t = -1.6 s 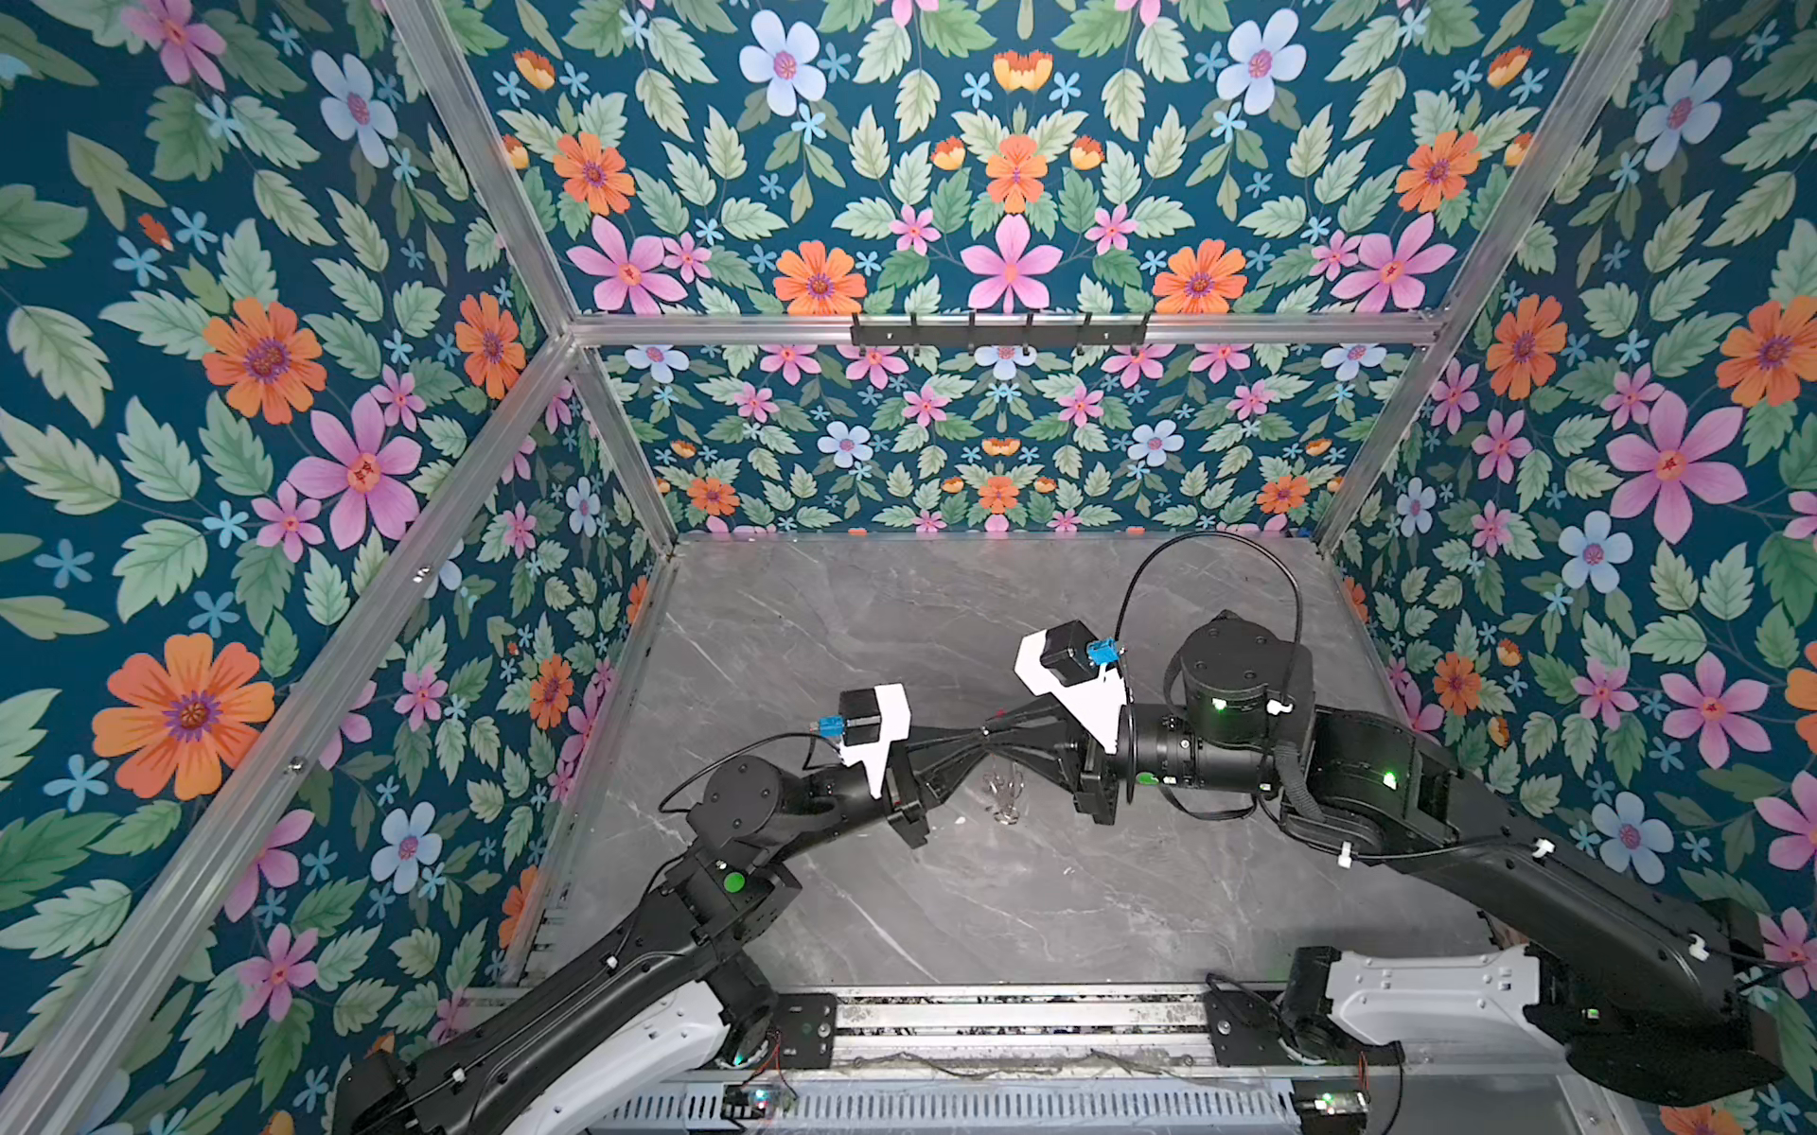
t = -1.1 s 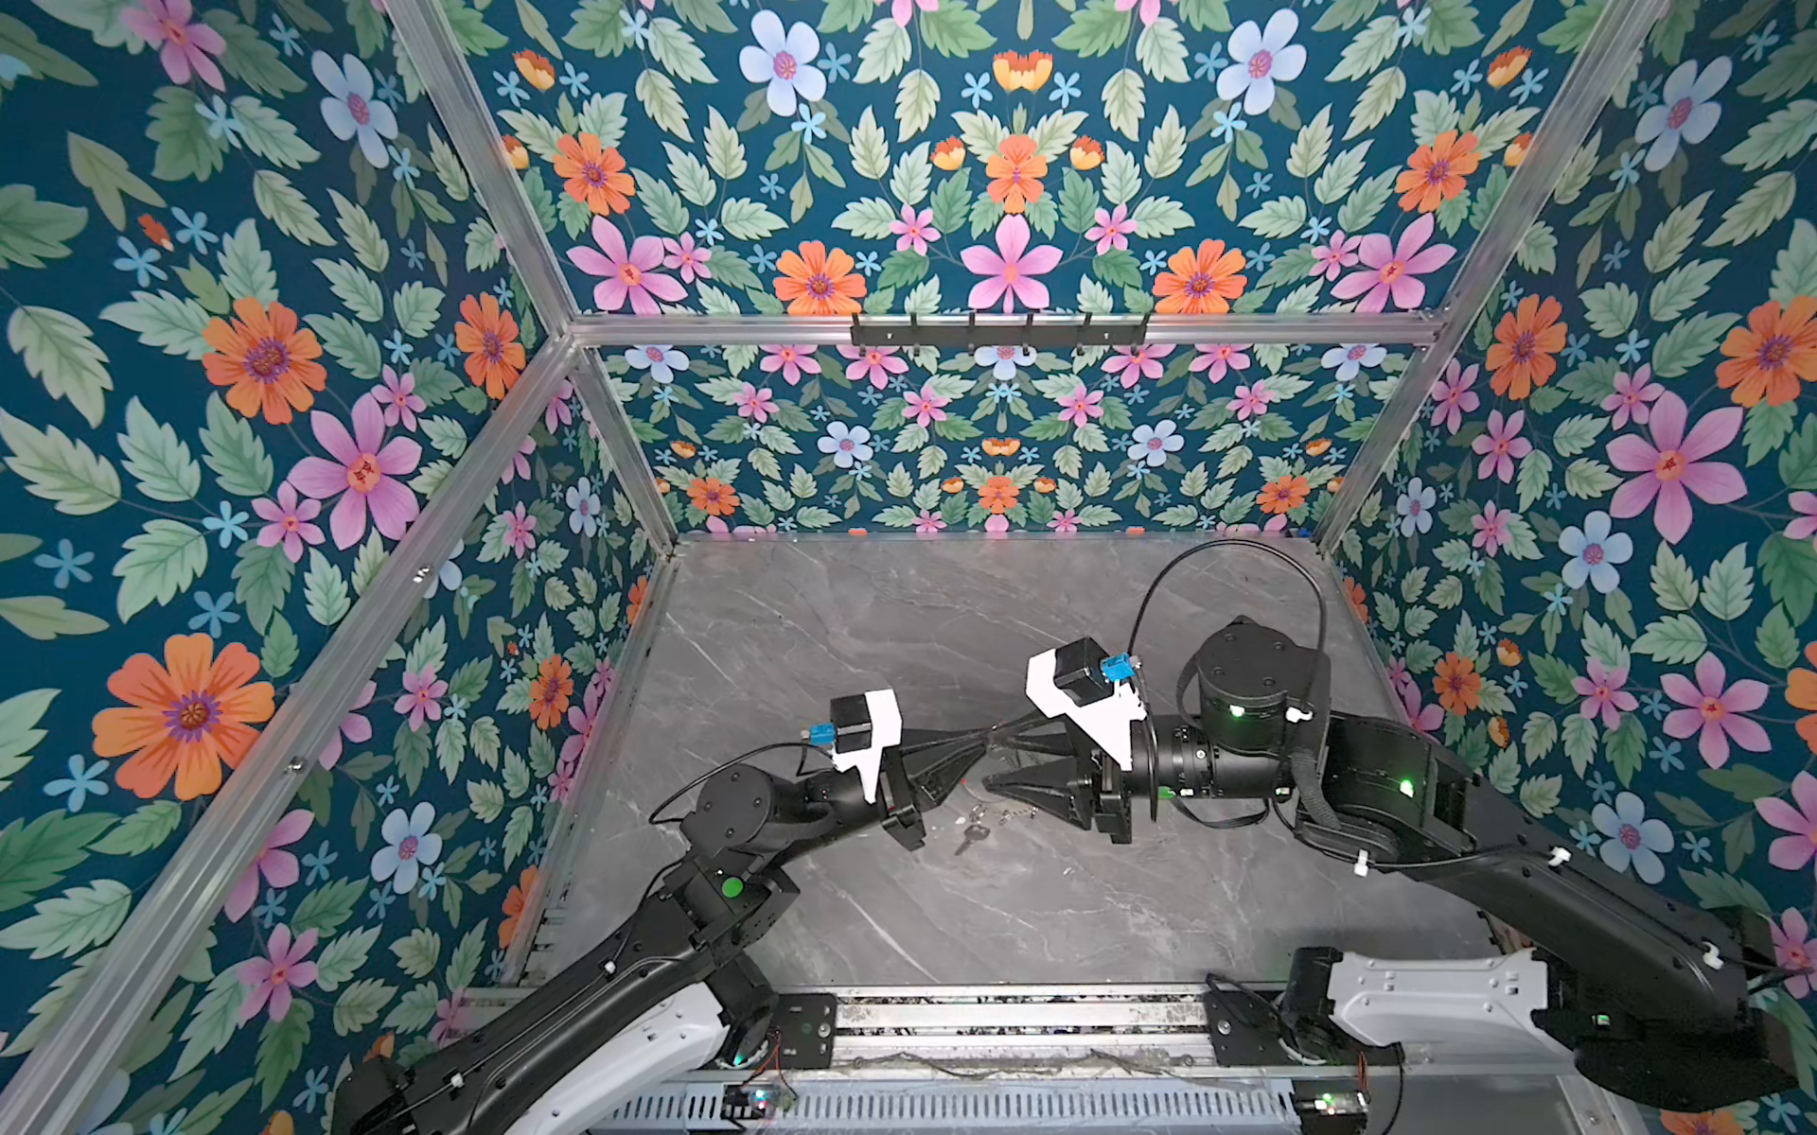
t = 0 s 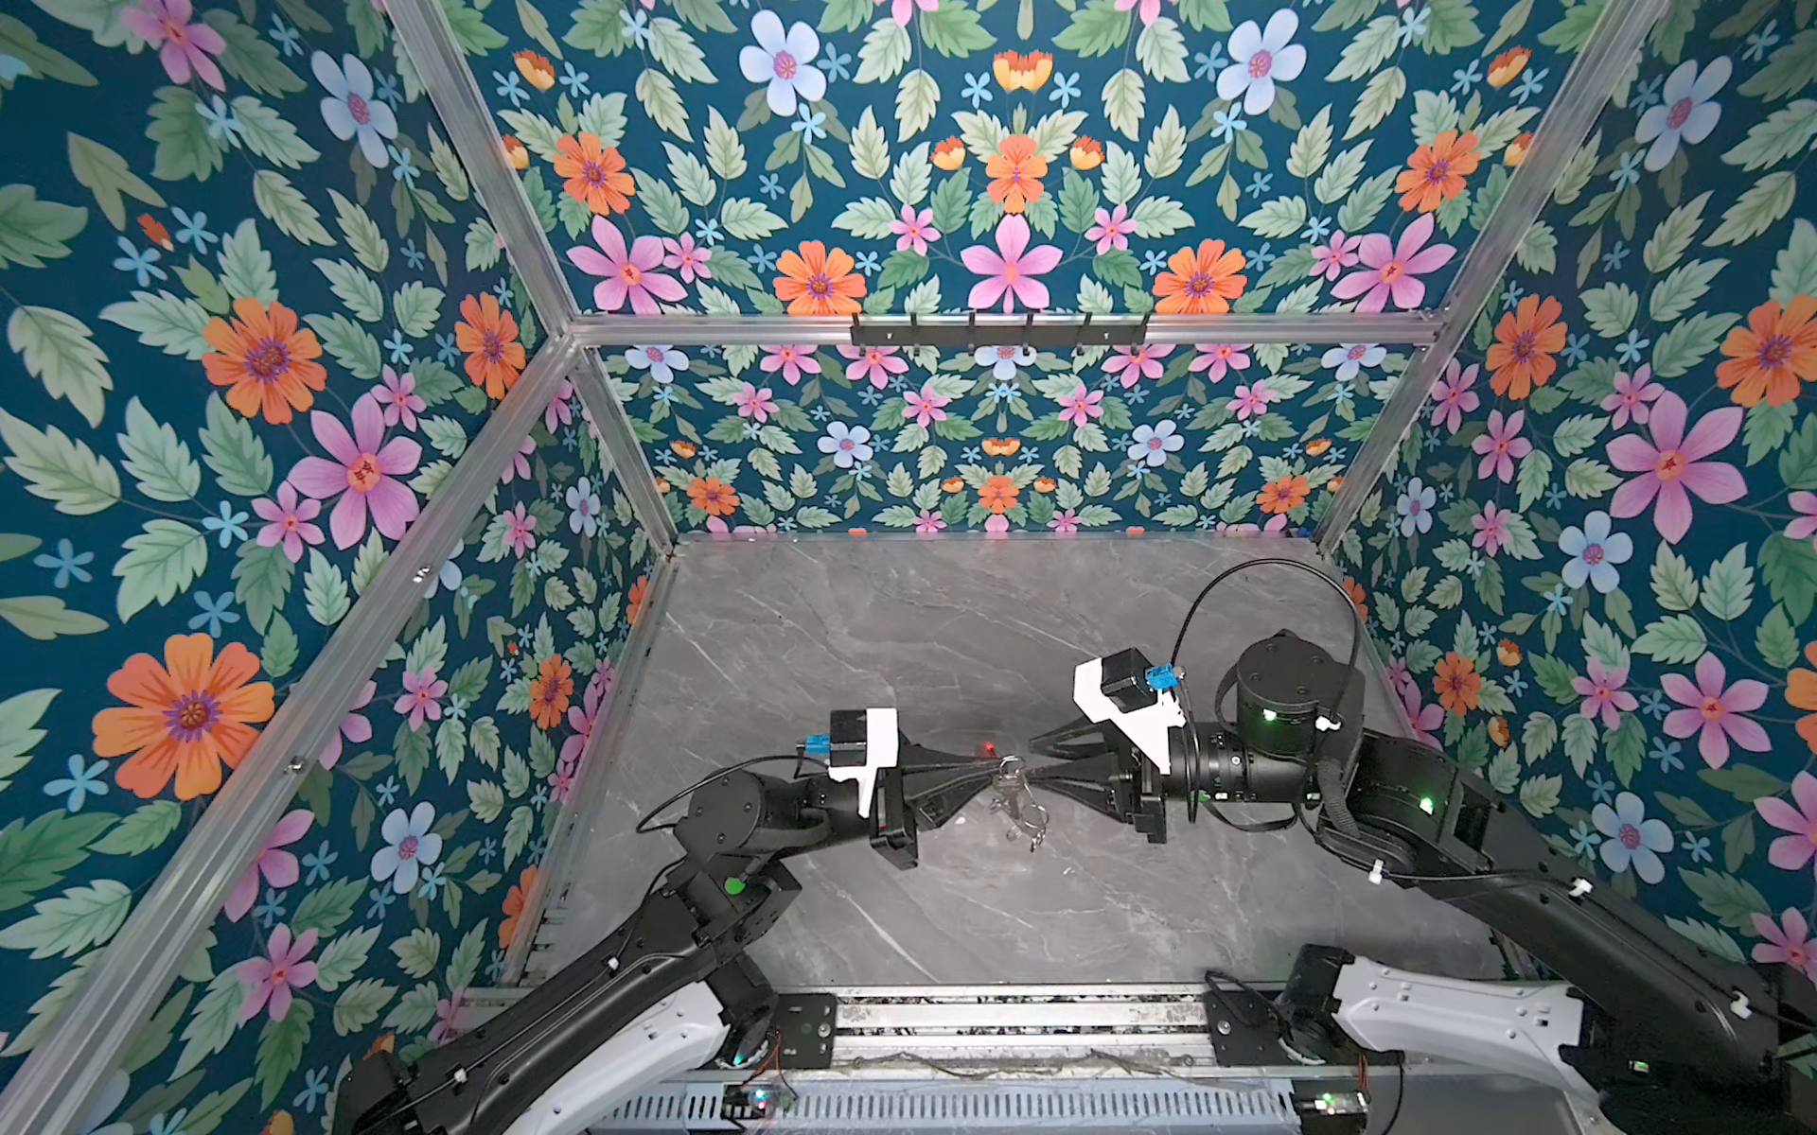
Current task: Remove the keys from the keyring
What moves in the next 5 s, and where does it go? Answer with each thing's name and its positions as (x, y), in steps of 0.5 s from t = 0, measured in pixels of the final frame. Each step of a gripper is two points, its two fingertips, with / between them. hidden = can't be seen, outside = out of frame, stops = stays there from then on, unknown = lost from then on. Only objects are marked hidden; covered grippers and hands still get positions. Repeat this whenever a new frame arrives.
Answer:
large metal keyring with red grip: (1014, 789) (1011, 791) (1009, 794) (1033, 786) (1039, 792) (1045, 803) stops
robot's left gripper: (1003, 762)/(1003, 762) (1006, 764)/(1006, 764) (1009, 762)/(1009, 762) (994, 711)/(1007, 745) (1005, 697)/(1025, 741) (1021, 713)/(1040, 757) (1034, 744)/(1044, 768) (1038, 758)/(1039, 759) (1033, 759)/(1033, 759) (1026, 761)/(1030, 769) (1012, 747)/(1024, 778)
robot's right gripper: (1028, 774)/(1032, 746) (1018, 769)/(1019, 754) (1017, 765)/(1017, 763) (1037, 757)/(1038, 754) (1050, 757)/(1051, 754) (1054, 770)/(1055, 767) stops

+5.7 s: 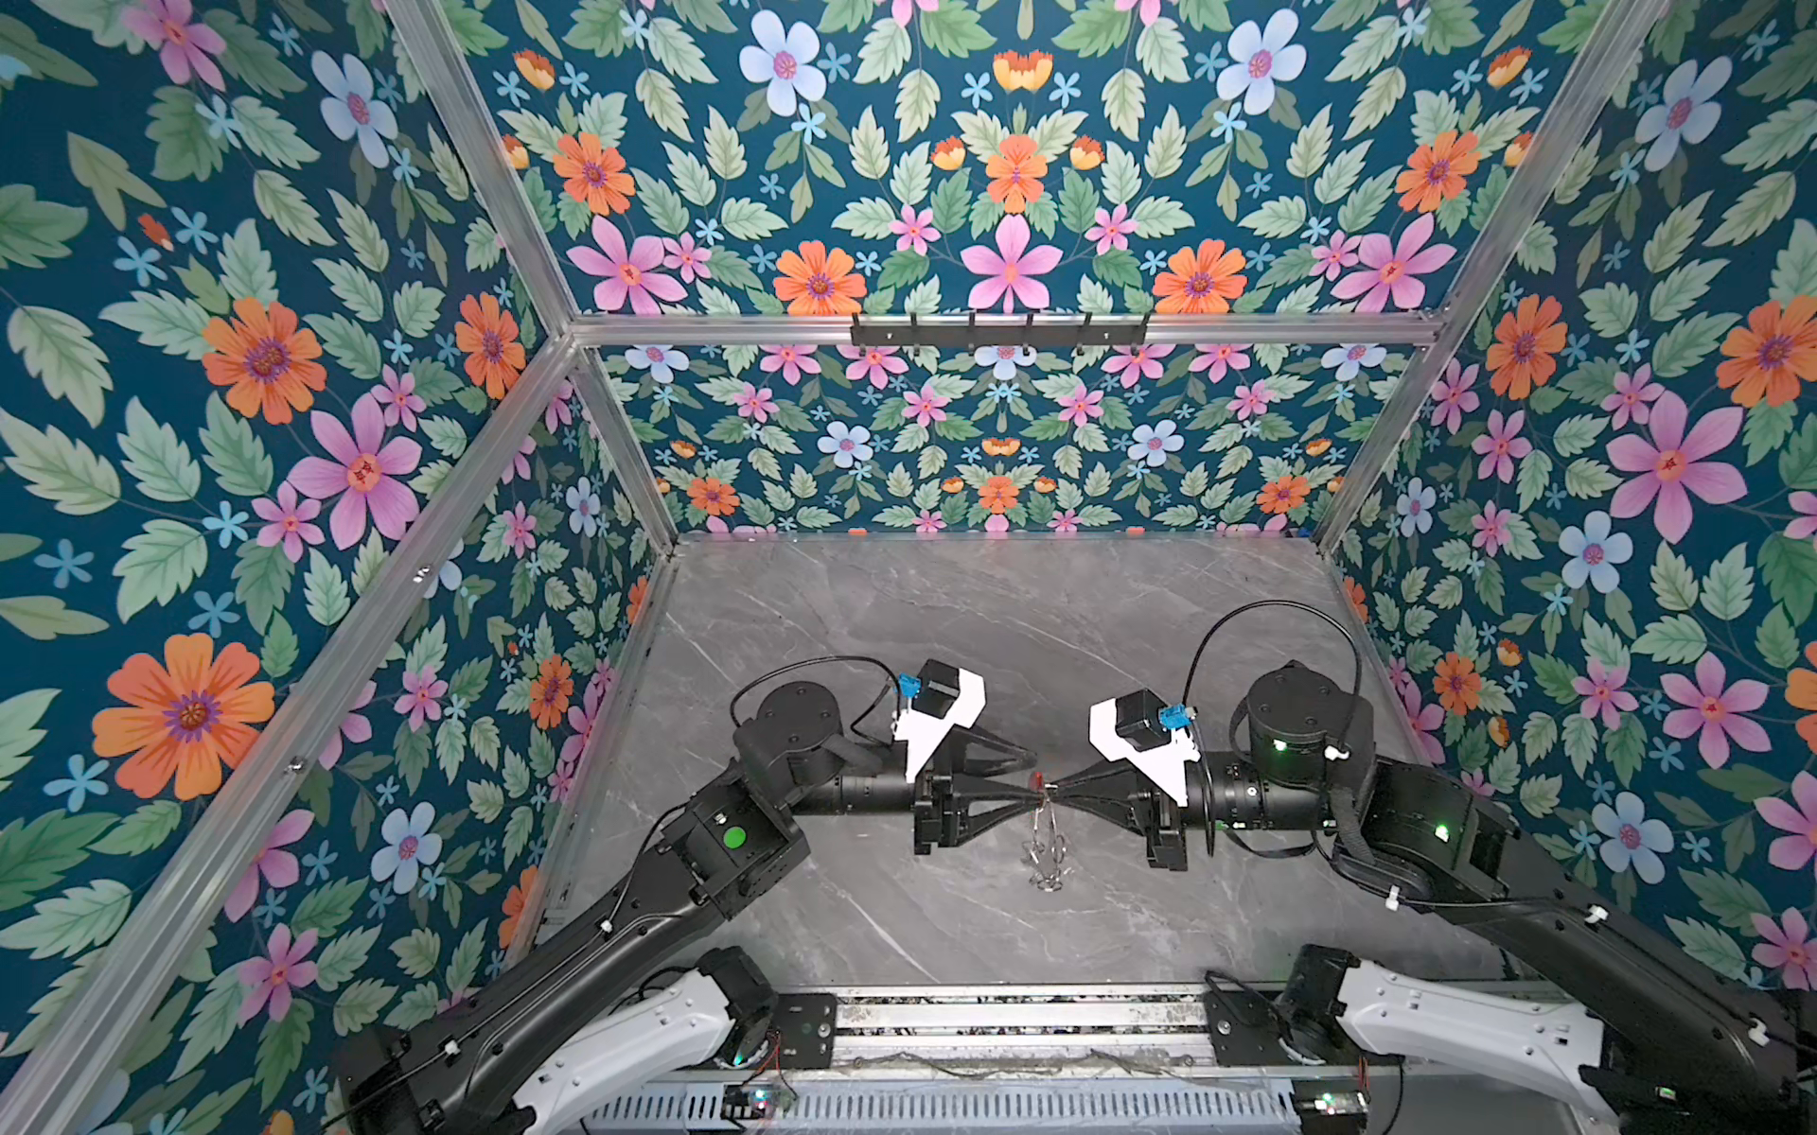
large metal keyring with red grip: (1045, 826) (1041, 809) (1037, 790) (1033, 775) (1040, 782) (1046, 793) (1042, 789) (1047, 783) (1051, 787) (1045, 793) (1034, 794)
robot's left gripper: (1036, 759)/(1042, 796) (1043, 775)/(1044, 784) (1038, 758)/(1039, 759) (1036, 743)/(1036, 744) (1040, 756)/(1040, 756) (1042, 767)/(1042, 767) (1033, 768)/(1038, 777) (1037, 767)/(1037, 767) (1022, 753)/(1033, 777) (1001, 736)/(1027, 778) (982, 721)/(1018, 766)
robot's right gripper: (1051, 793)/(1051, 790) (1048, 778)/(1049, 776) (1065, 759)/(1073, 728) (1074, 758)/(1081, 727) (1053, 761)/(1053, 739) (1047, 759)/(1047, 757) (1050, 753)/(1050, 751) (1051, 745)/(1051, 743) (1056, 741)/(1056, 740) (1060, 752)/(1060, 750) (1042, 769)/(1042, 767)

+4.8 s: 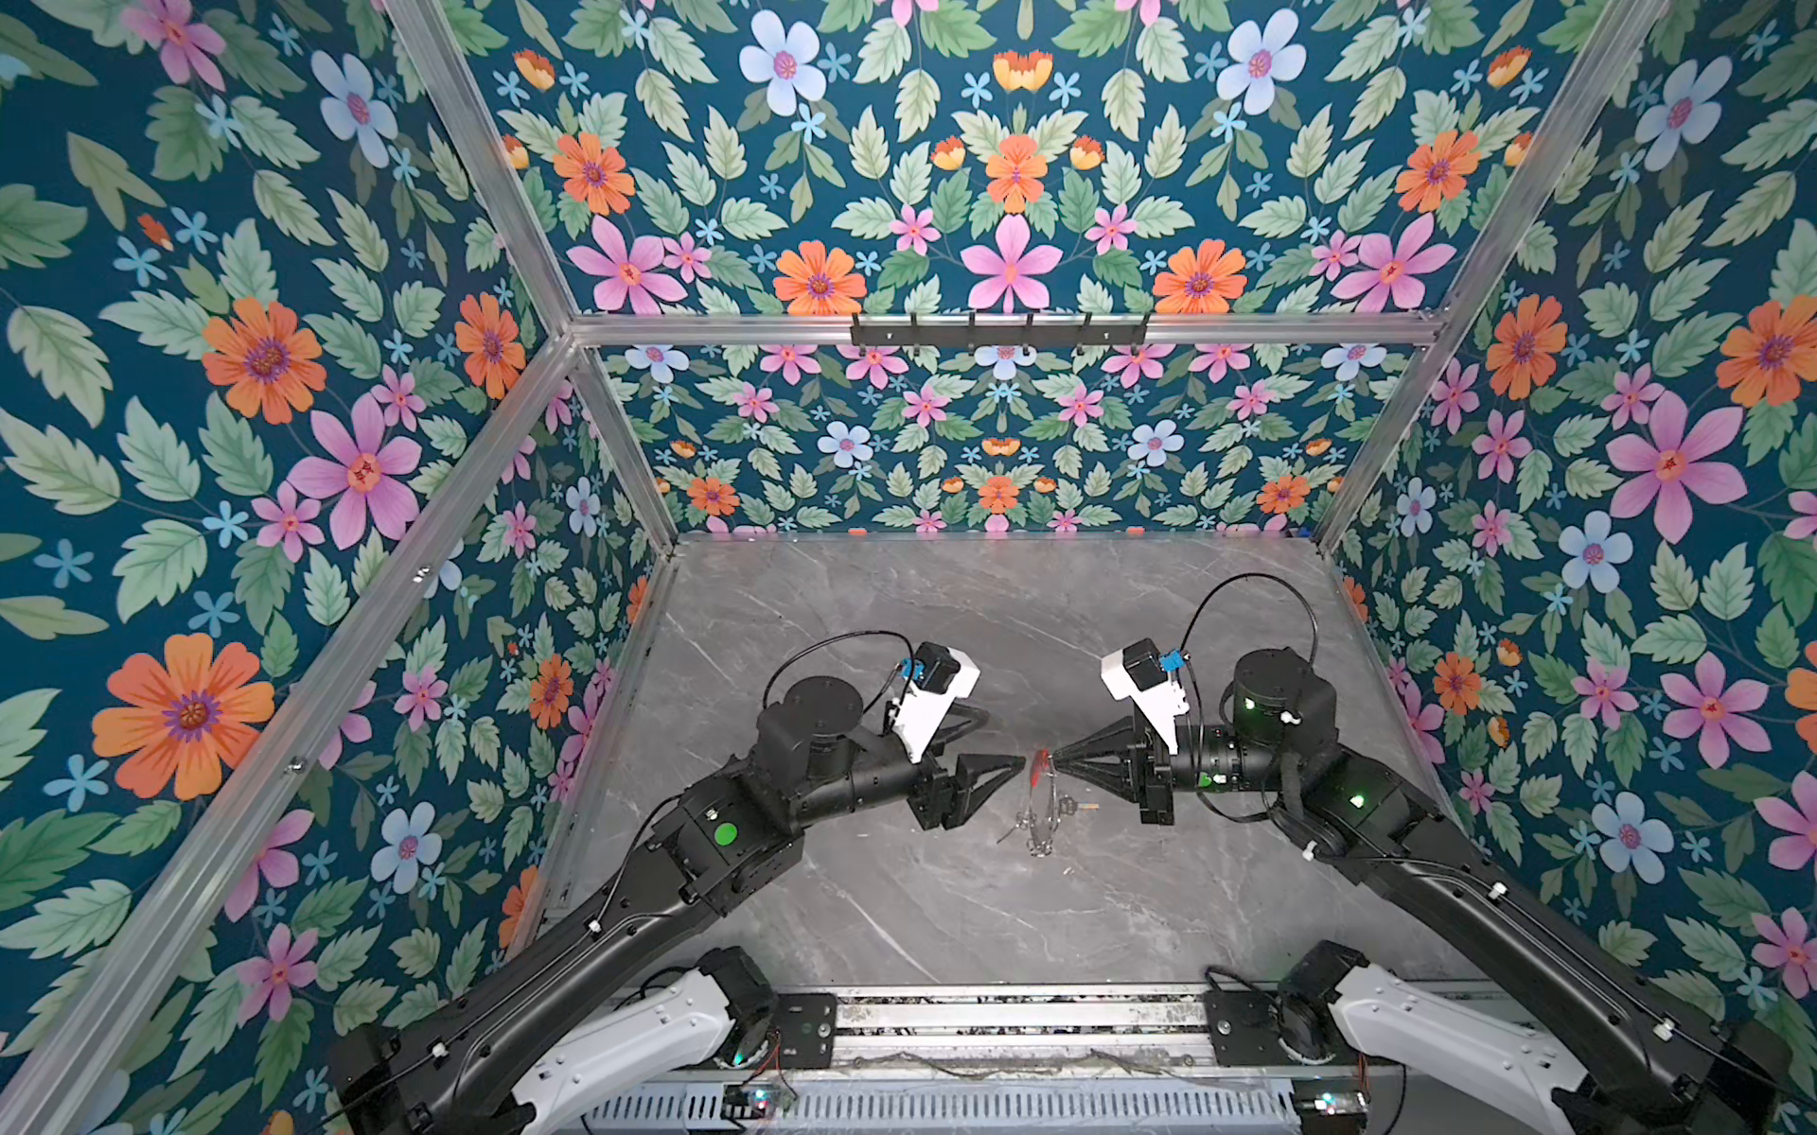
large metal keyring with red grip: (1042, 794) (1025, 794) (1031, 780) (1031, 785) (1003, 748) (988, 726) (987, 723) (990, 725) (987, 722) (978, 732) (967, 750)
robot's left gripper: (990, 720)/(1023, 763) (987, 732)/(1022, 774) (998, 748)/(1021, 774) (1013, 761)/(1014, 762) (991, 728)/(993, 729) (964, 709)/(965, 709) (966, 709)/(967, 710) (965, 710)/(966, 710) (959, 707)/(960, 707) (946, 715)/(953, 718) (930, 737)/(968, 747)
robot's right gripper: (1055, 760)/(1055, 759) (1034, 761)/(1034, 759) (1025, 742)/(1025, 741) (1020, 730)/(1021, 728) (1042, 732)/(1061, 709) (1038, 770)/(1056, 747) (1024, 778)/(1038, 752) (1024, 766)/(1029, 758) (1026, 759)/(1027, 757) (1033, 766)/(1034, 764) (1023, 775)/(1024, 774)

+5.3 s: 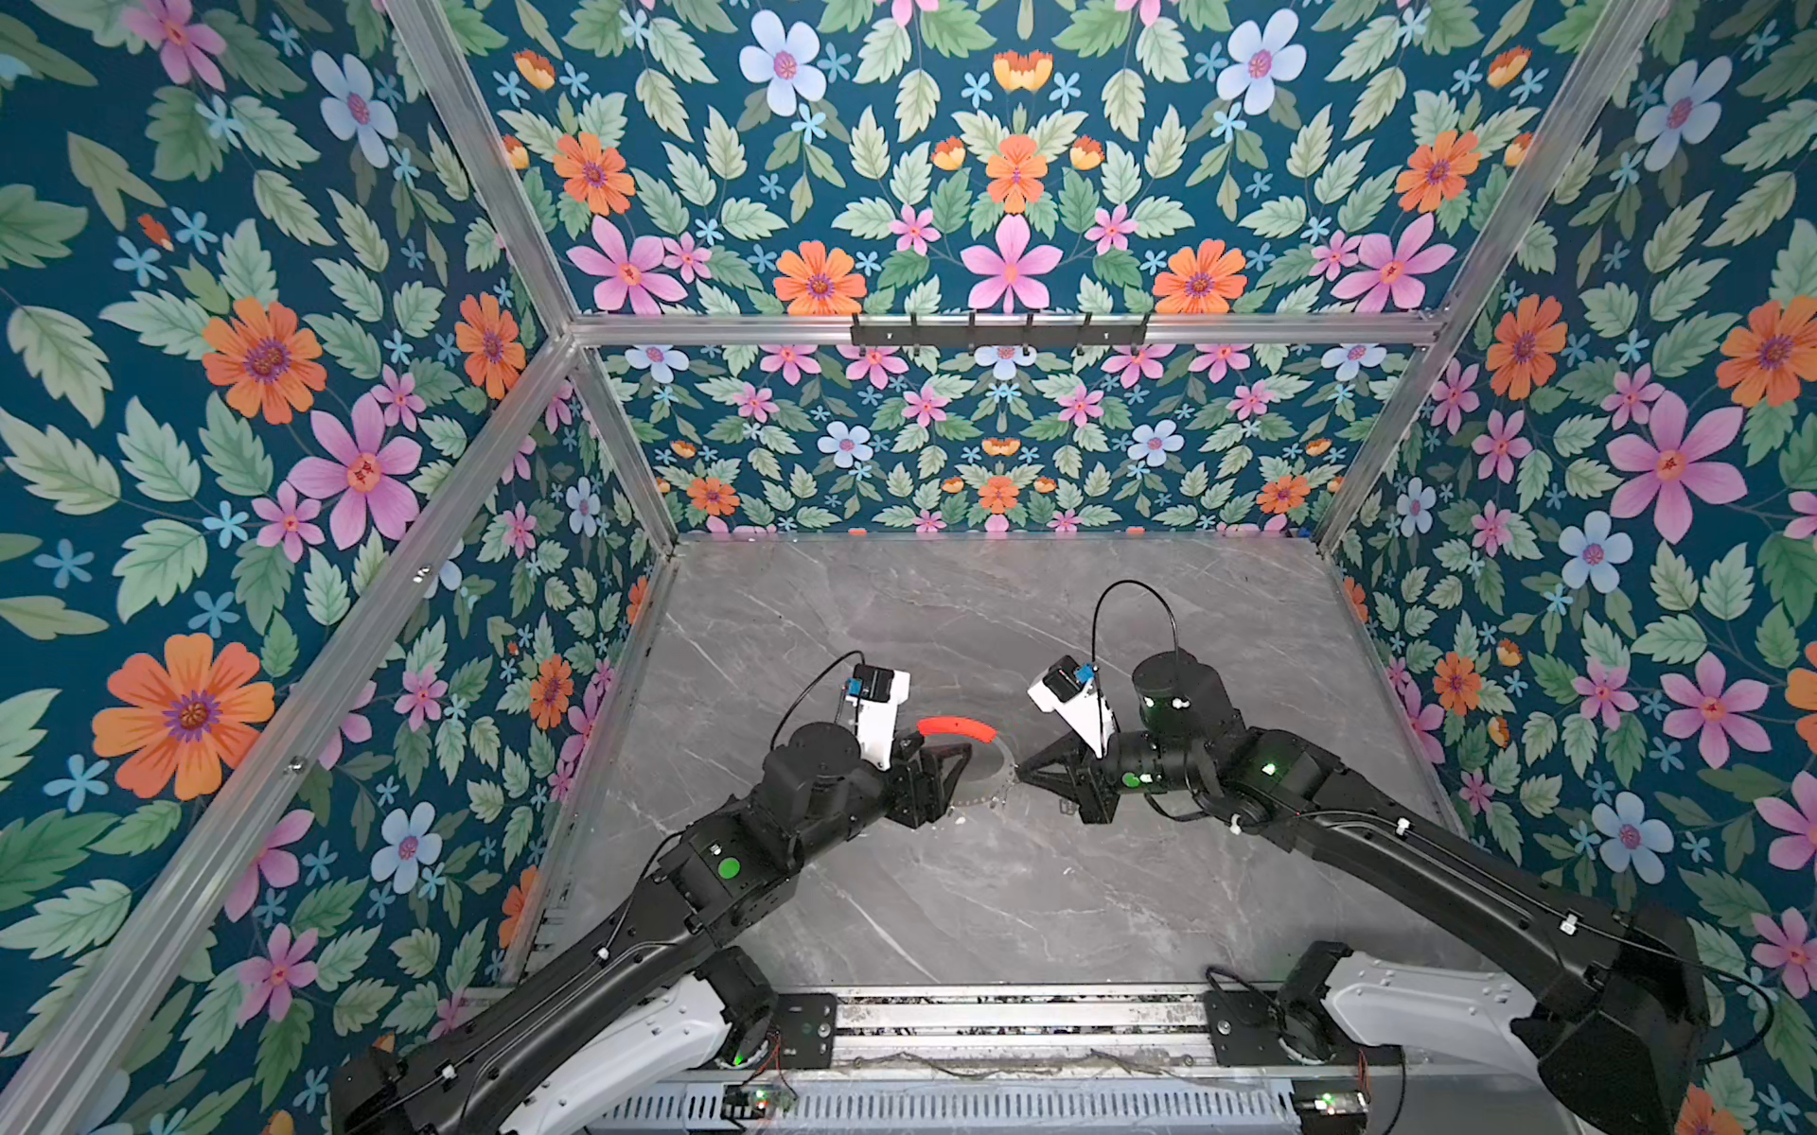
large metal keyring with red grip: (960, 760) (965, 789) (970, 818) (985, 839) (1001, 843) (1015, 851) (1033, 871) (1044, 871) (1045, 842) (1045, 809) (1049, 800)
robot's left gripper: (924, 736)/(969, 749) (898, 717)/(949, 728) (961, 745)/(990, 768) (981, 749)/(1015, 784) (988, 766)/(1012, 792) (1022, 799)/(1022, 799) (1030, 835)/(1030, 838) (1040, 831)/(1041, 833) (1033, 805)/(1033, 807) (1019, 778)/(1021, 780) (958, 728)/(989, 744)
robot's right gripper: (1019, 773)/(1020, 772) (1023, 771)/(1024, 769) (1020, 784)/(1021, 782) (1025, 794)/(1025, 792) (1039, 787)/(1040, 785) (1041, 782)/(1042, 780) (1037, 809)/(1037, 807) (1048, 838)/(1043, 801) (1056, 814)/(1063, 778) (1048, 785)/(1048, 784) (1053, 775)/(1054, 774)

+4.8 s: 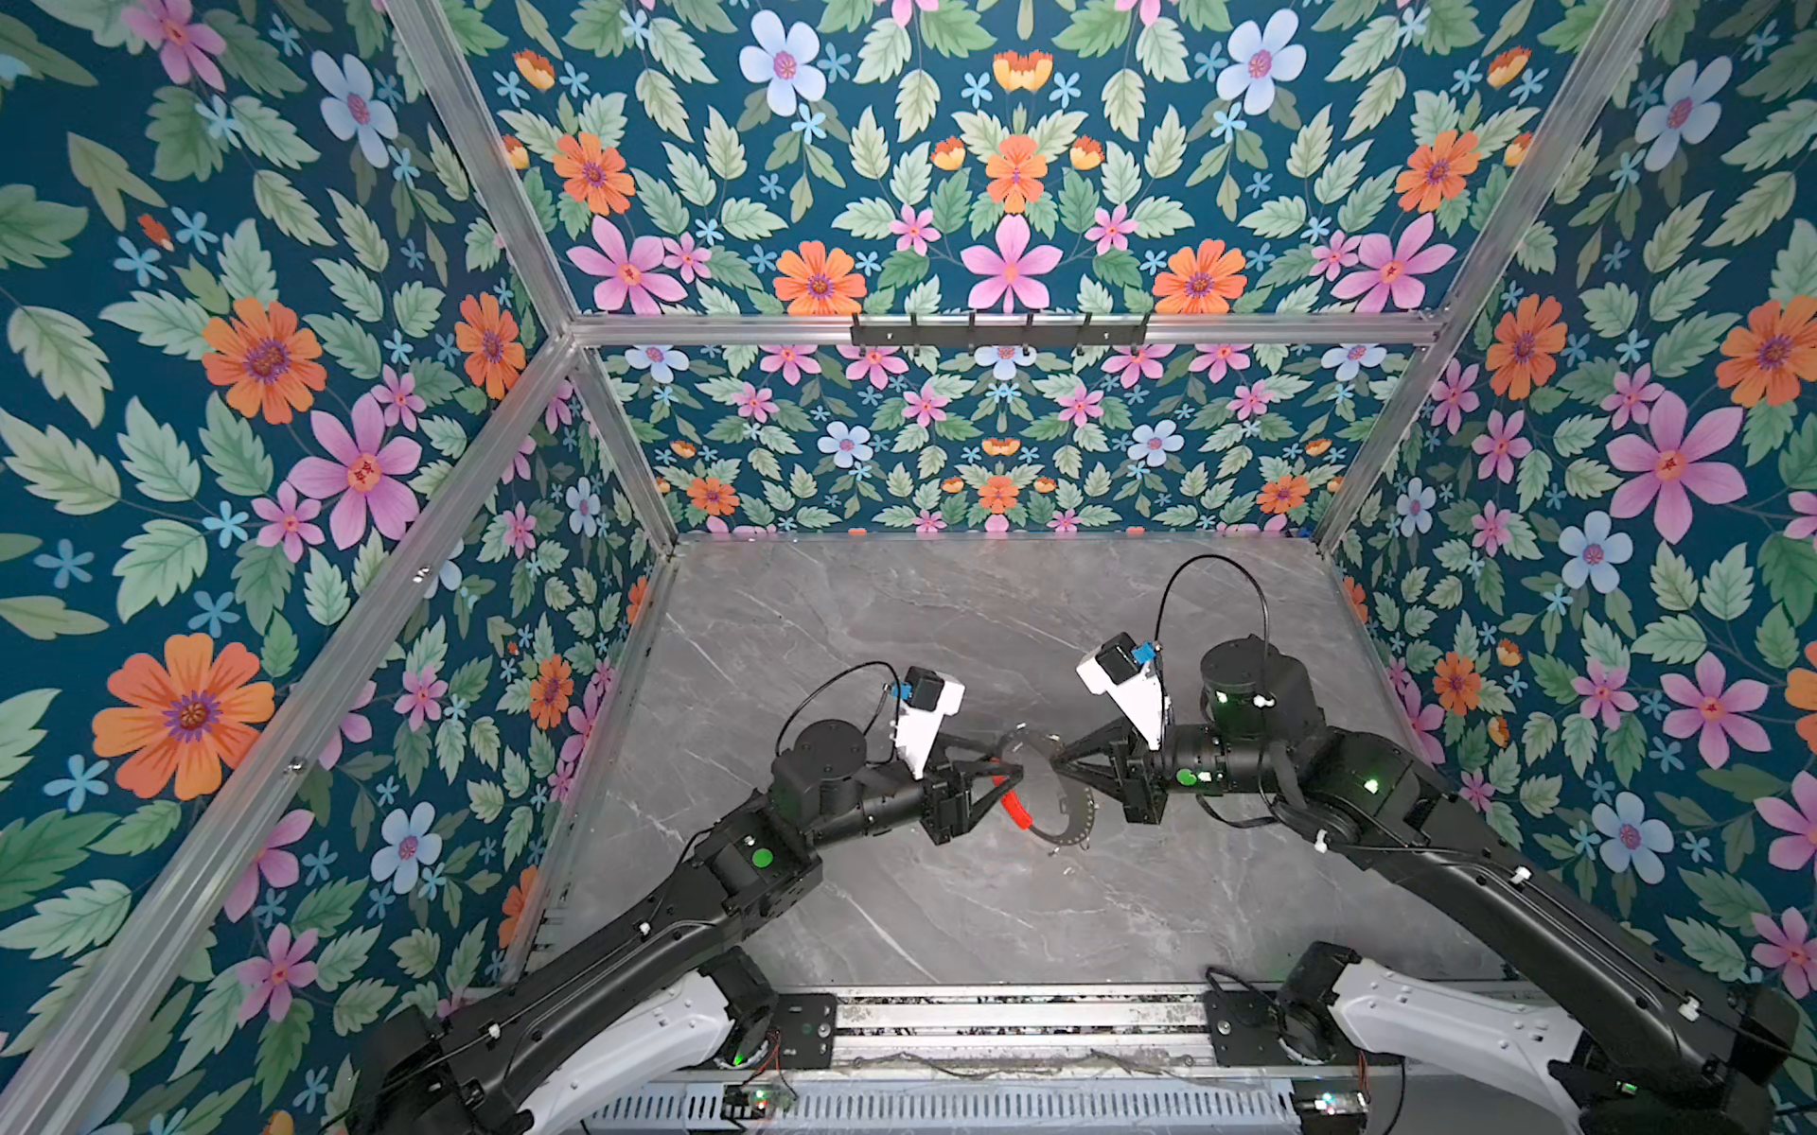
large metal keyring with red grip: (1045, 789) (1054, 817) (1070, 841) (1065, 831) (1045, 792) (1031, 777) (1011, 772) (997, 776) (994, 787) (1002, 798) (1023, 821)
robot's left gripper: (999, 749)/(1019, 768) (936, 714)/(972, 723) (923, 726)/(962, 730) (953, 753)/(981, 756) (953, 761)/(967, 751) (963, 747)/(970, 732) (969, 755)/(972, 733) (975, 735)/(971, 715) (971, 724)/(964, 704) (965, 733)/(959, 717) (940, 700)/(951, 699)
robot's right gripper: (1053, 763)/(1054, 761) (1060, 784)/(1061, 783) (1066, 823)/(1067, 822) (1057, 811)/(1058, 810) (1044, 771)/(1045, 770) (1031, 758)/(1032, 757) (1016, 746)/(1018, 744) (1009, 751)/(1010, 750) (1006, 770)/(1008, 769) (1008, 766)/(1009, 764) (1042, 783)/(1043, 782)

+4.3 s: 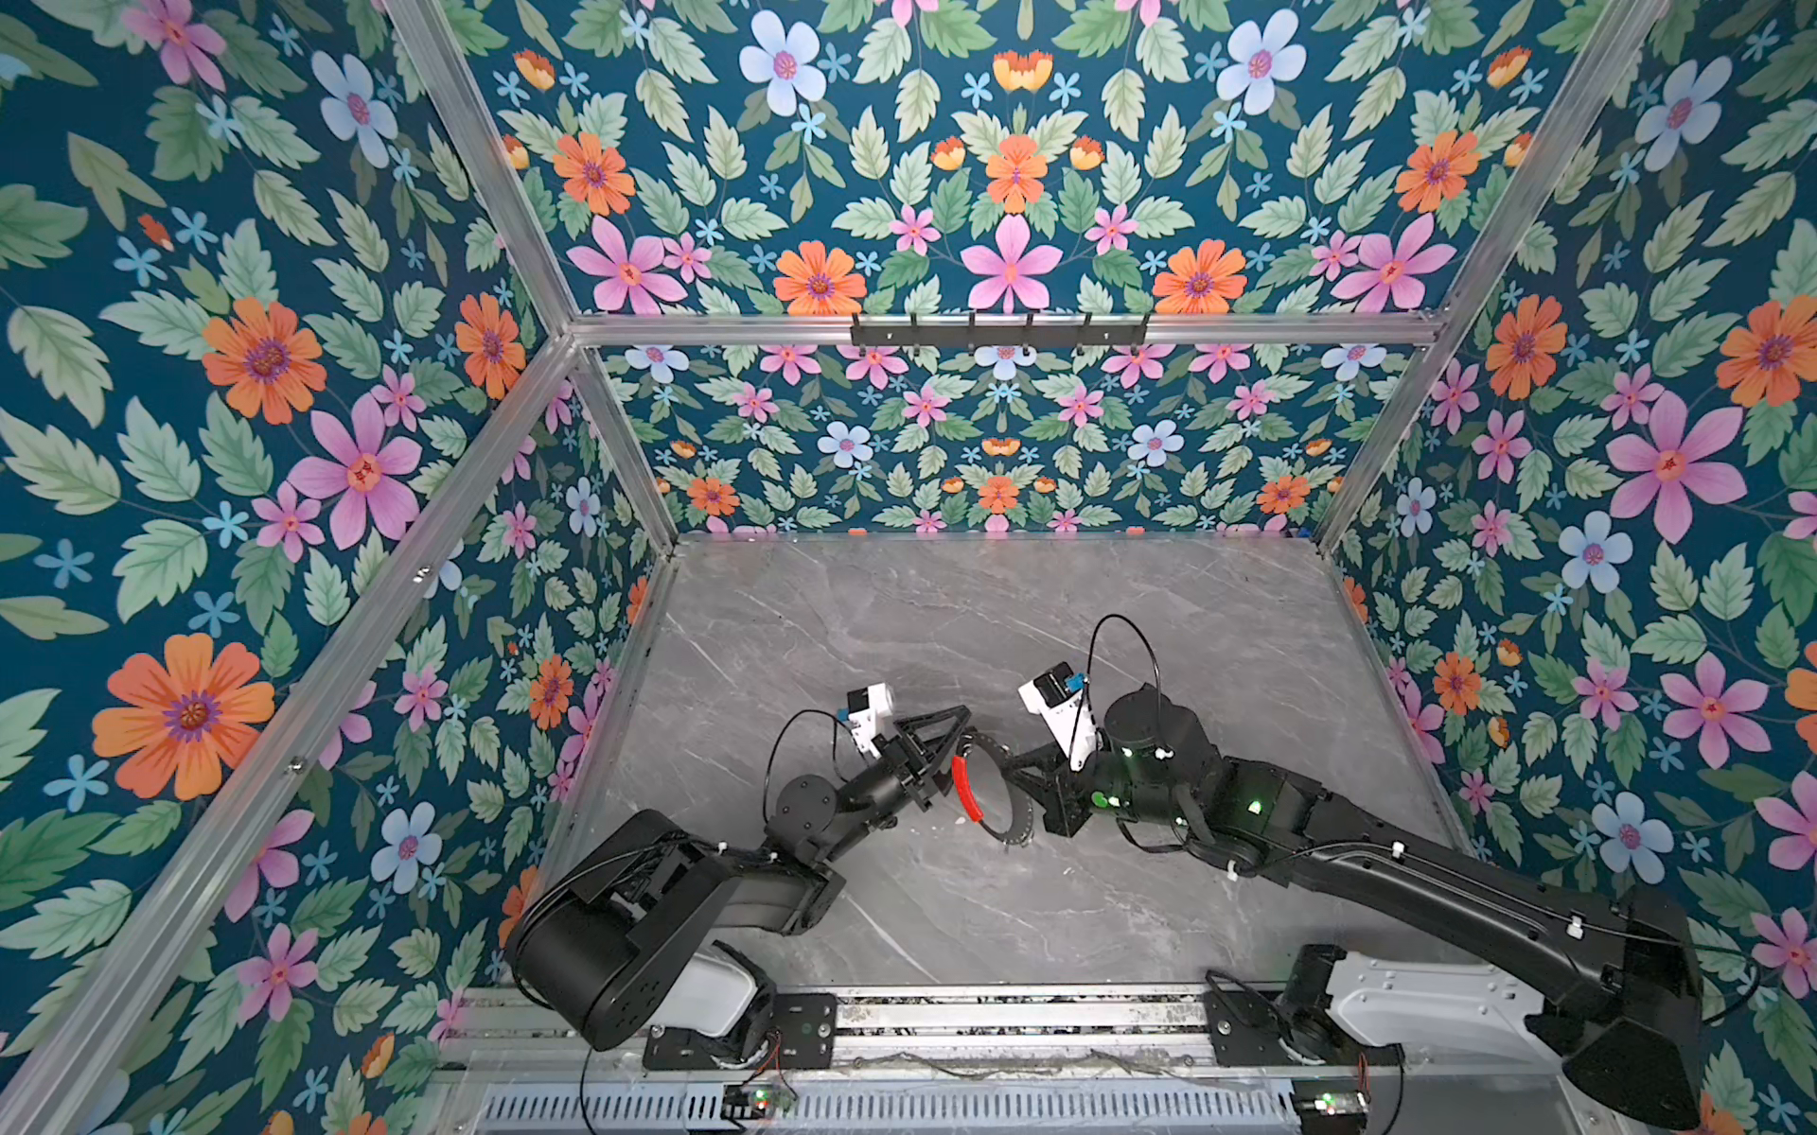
large metal keyring with red grip: (994, 789) (1014, 812) (1035, 835) (1041, 842) (1042, 843) (1042, 837) (1040, 833) stops
robot's left gripper: (970, 726)/(963, 708) (947, 719)/(950, 708) (958, 729)/(977, 741) (982, 763)/(1004, 785) (993, 777)/(1007, 792) (943, 774)/(980, 799) (953, 789)/(991, 819) (968, 773)/(1006, 804) (981, 773)/(1015, 802) (1012, 789)/(1013, 790) (1022, 776)/(1022, 777)
robot's right gripper: (1003, 769)/(1005, 768) (1029, 773)/(1030, 772) (1043, 805)/(1044, 804) (1047, 809)/(1048, 808) (1048, 813)/(1048, 812) (1050, 808)/(1051, 807) (1049, 800)/(1049, 799) (1044, 810)/(1044, 809) (1048, 807)/(1049, 806) (1045, 801)/(1046, 800) (1052, 817)/(1054, 804)

